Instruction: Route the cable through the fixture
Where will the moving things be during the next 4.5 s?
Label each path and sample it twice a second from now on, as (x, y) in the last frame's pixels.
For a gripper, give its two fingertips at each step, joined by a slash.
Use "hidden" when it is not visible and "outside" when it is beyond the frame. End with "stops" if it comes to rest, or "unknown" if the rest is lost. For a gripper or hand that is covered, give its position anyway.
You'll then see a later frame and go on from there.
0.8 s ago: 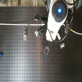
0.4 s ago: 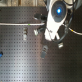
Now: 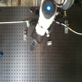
white cable with colored bands: (42, 20) (42, 20) (42, 21) (42, 21) (42, 21) (42, 22) (41, 22) stops
robot's right gripper: (46, 24)/(46, 23) (41, 23)/(42, 22) (41, 22)/(41, 21) (39, 22)/(39, 21) (40, 22)/(40, 22) (40, 23)/(40, 22) (39, 23)/(39, 23) stops

